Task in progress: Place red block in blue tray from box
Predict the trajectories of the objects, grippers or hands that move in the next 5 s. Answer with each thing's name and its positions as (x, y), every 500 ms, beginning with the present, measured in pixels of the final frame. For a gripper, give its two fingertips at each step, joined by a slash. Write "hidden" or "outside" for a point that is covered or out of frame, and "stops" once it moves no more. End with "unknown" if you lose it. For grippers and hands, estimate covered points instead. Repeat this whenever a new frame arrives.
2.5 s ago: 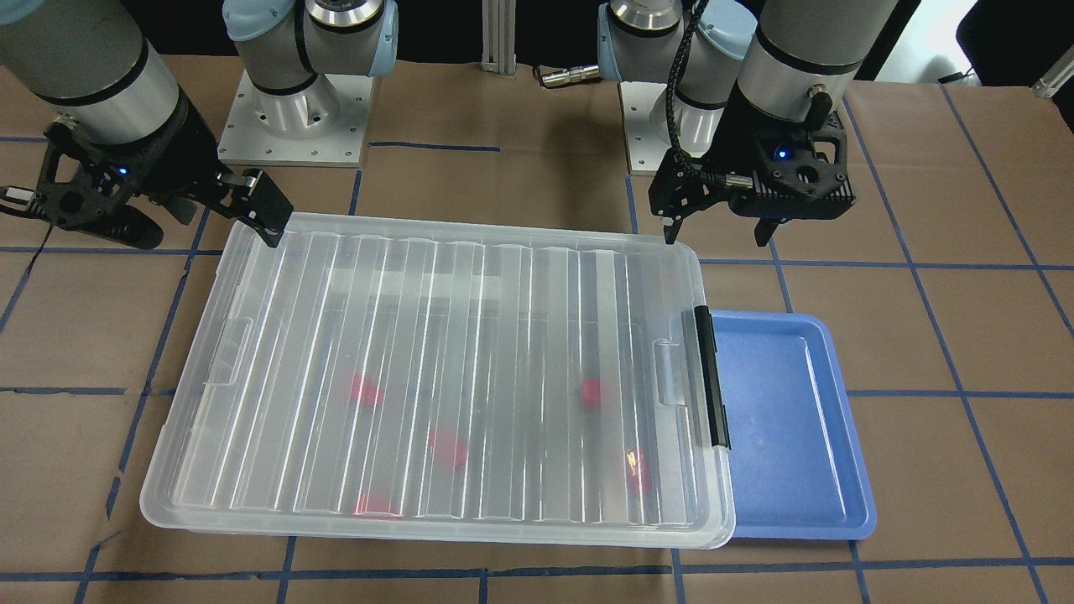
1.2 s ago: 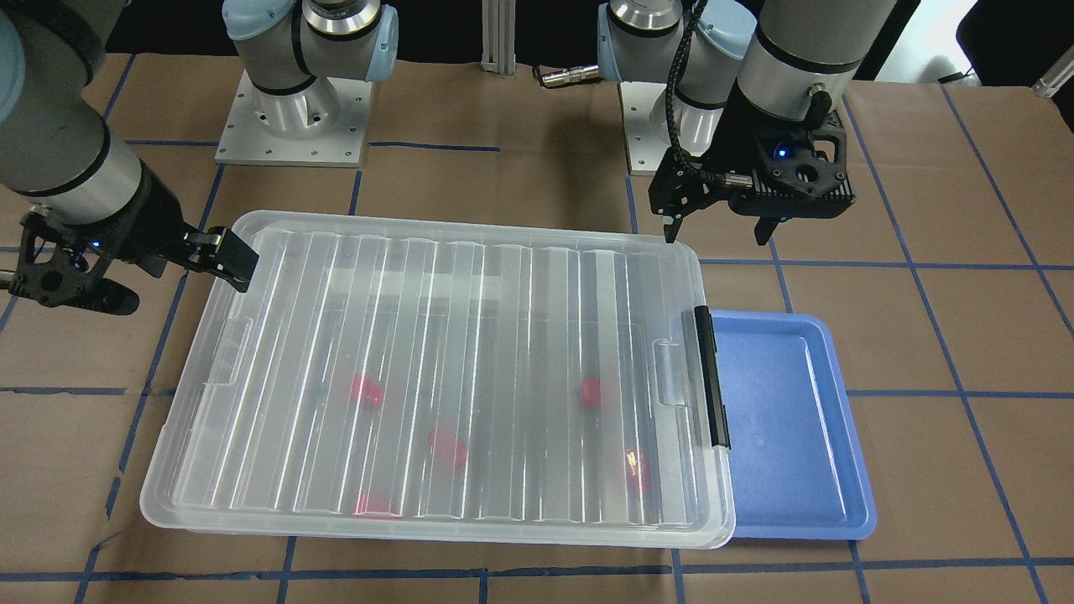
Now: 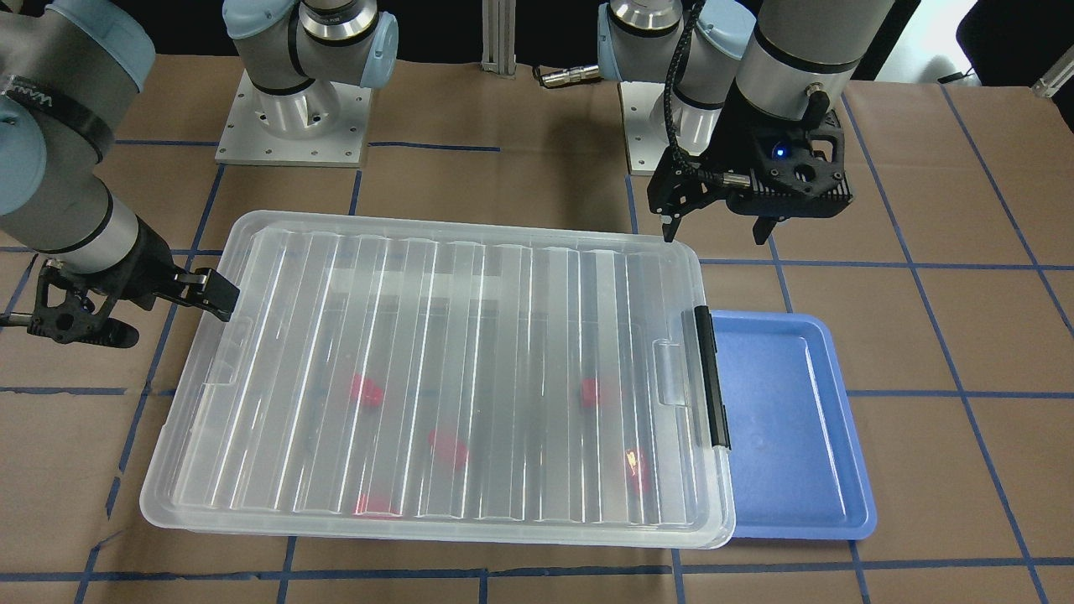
clear ribbed plastic lid: (450, 371) (411, 369) (366, 366) (309, 362) (284, 361) stops
robot's left gripper: (752, 240)/(669, 237) (752, 239)/(669, 237) (754, 242)/(671, 237) (748, 265)/(669, 234) (715, 291)/(663, 231) (682, 316)/(656, 249) (648, 364)/(633, 298) (625, 407)/(613, 346) (607, 423)/(597, 364) (594, 426)/(587, 371) (594, 413)/(591, 391)
robot's right gripper: (226, 313)/(155, 302) (203, 310)/(130, 303) (144, 312)/(70, 312) (86, 304)/(8, 305) (53, 294)/outside (18, 271)/outside (80, 237)/outside (228, 225)/(143, 209) (256, 225)/(172, 211) (258, 228)/(175, 213) (252, 224)/(168, 207)

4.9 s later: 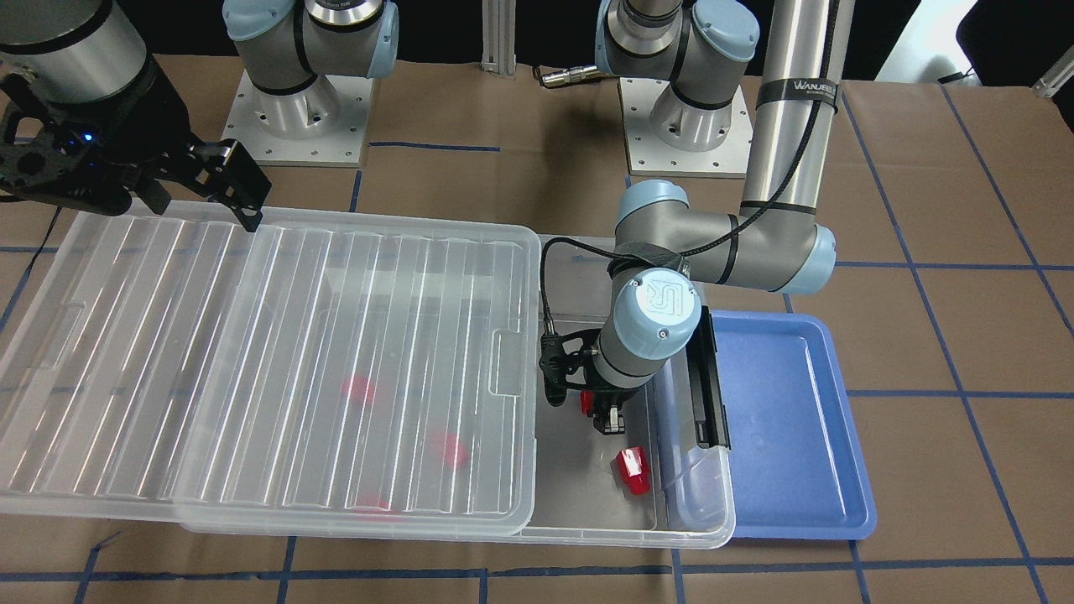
clear ribbed plastic lid: (279, 361) (279, 361) (279, 361) (279, 361) (282, 361) (285, 361) (288, 361) (340, 363) (395, 366) (432, 368) (441, 369)
red block: (597, 399) (622, 375) (647, 351) (727, 341) (738, 358) (746, 376) (754, 395) stops
robot's left gripper: (593, 414)/(590, 389) (604, 409)/(600, 386) (645, 370)/(638, 345) (728, 359)/(719, 334) (769, 372)/(762, 348) (758, 399)/(754, 377) (750, 411)/(746, 389) (755, 417)/(748, 384) (777, 403)/(763, 347) (758, 352)/(726, 295) (724, 315)/(661, 267)
robot's right gripper: (254, 225)/(170, 208) (254, 225)/(169, 207) (245, 229)/(160, 212) (132, 240)/(41, 232) (1, 274)/outside outside (39, 308)/outside (87, 307)/(17, 301) (144, 310)/(74, 304) (188, 310)/(114, 306) (174, 276)/(90, 270)

